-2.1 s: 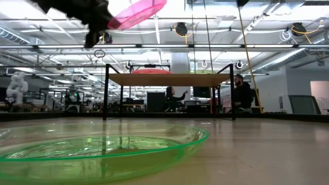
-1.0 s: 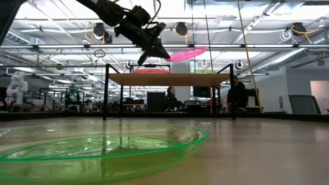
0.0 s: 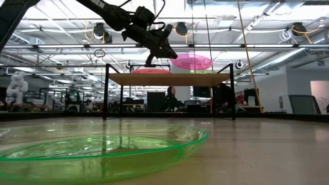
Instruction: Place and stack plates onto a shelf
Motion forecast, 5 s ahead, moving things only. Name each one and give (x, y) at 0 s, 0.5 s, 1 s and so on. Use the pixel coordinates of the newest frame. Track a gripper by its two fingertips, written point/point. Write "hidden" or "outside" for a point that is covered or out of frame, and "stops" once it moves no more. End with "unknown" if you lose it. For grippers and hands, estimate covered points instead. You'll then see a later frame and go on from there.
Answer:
pink translucent plate: (191, 62) (190, 64) (190, 65) (190, 66) (194, 71) stops
robot's left gripper: (177, 57)/(177, 56) (177, 57)/(177, 56) (177, 57)/(178, 56) (177, 57)/(178, 56) (175, 58)/(178, 55) (170, 33)/(173, 30) outside (122, 6)/outside (118, 15)/(116, 8) stops
robot's right gripper: outside outside outside outside outside outside outside (243, 19)/(238, 27) outside/(320, 79) outside outside

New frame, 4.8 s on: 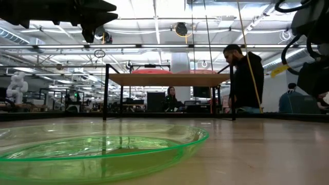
green translucent plate: hidden (327, 126) (302, 69) (205, 41) (202, 36) (188, 45) (194, 68) (198, 71) stops
robot's left gripper: (118, 15)/(116, 8) (118, 16)/(116, 8) (118, 15)/(116, 8) (118, 15)/(116, 8) (118, 17)/(117, 10) (119, 18)/(118, 12) (119, 18)/(118, 12) (119, 19)/(118, 13) (118, 22)/(118, 16) (125, 37)/(123, 28) (103, 90)/(101, 80)
robot's right gripper: outside outside (310, 90)/(310, 90) (223, 53)/(223, 53) (219, 43)/(219, 43) (204, 50)/(204, 50) (212, 69)/(212, 69) (210, 62)/(211, 63) (213, 33)/(214, 37) outside outside

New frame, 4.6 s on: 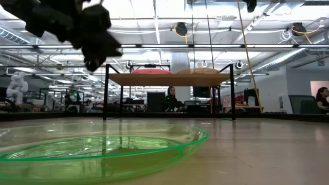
green translucent plate: (93, 151) (93, 151) (93, 151) (93, 151) (118, 89) (143, 28) (163, 23) (181, 33) (195, 50) (196, 61) (197, 70)
robot's left gripper: (123, 52)/(121, 43) (98, 93)/(95, 82) (99, 115)/(94, 97) (93, 133)/(89, 119) (95, 121)/(94, 117) (127, 52)/(127, 52) (150, 36)/(150, 36) (163, 36)/(163, 36) (177, 52)/(177, 52) (177, 60)/(178, 59) (175, 60)/(177, 58)

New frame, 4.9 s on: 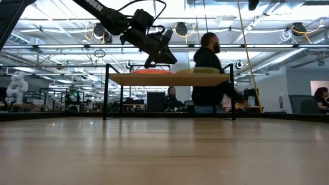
robot's left gripper: (176, 62)/(177, 60) (163, 24)/(165, 22) outside outside (83, 3)/(83, 3) (85, 23)/(85, 23) (84, 34)/(83, 34) stops
robot's right gripper: outside outside outside outside (262, 13)/(262, 13) (250, 37)/(250, 37) (249, 46)/(249, 46) (249, 55)/(249, 55) stops

